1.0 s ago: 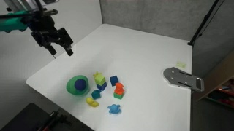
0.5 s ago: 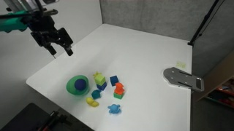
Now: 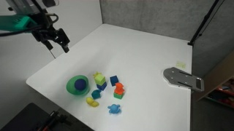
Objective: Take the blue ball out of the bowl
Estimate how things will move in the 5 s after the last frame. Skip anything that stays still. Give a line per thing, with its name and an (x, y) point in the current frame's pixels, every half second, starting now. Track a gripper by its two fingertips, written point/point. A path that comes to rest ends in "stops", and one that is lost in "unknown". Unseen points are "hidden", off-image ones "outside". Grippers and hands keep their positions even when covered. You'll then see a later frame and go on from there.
dark blue ball: (80, 84) (80, 84) (80, 84) (80, 84) (80, 84) (80, 84) (80, 85) (81, 83) (81, 74) (84, 63) (92, 55)
gripper: (67, 53)/(52, 50) (73, 56)/(60, 52) (78, 69)/(66, 65) (82, 76)/(71, 72) (84, 82)/(73, 79) (84, 86)/(74, 83) (84, 86)/(75, 84) (85, 84)/(78, 82) (83, 76)/(77, 75) (86, 63)/(79, 62) (94, 55)/(88, 53)

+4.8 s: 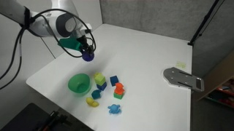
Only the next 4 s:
dark blue ball: (88, 56) (97, 55) (104, 62) (107, 67) (110, 72) stops
gripper: (91, 58)/(84, 56) (100, 56)/(93, 54) (107, 64)/(101, 61) (111, 70)/(106, 67) (114, 71)/(106, 66) (113, 65)/(105, 60) (108, 62)/(99, 57) (102, 62)/(92, 57) (99, 54)/(87, 48)

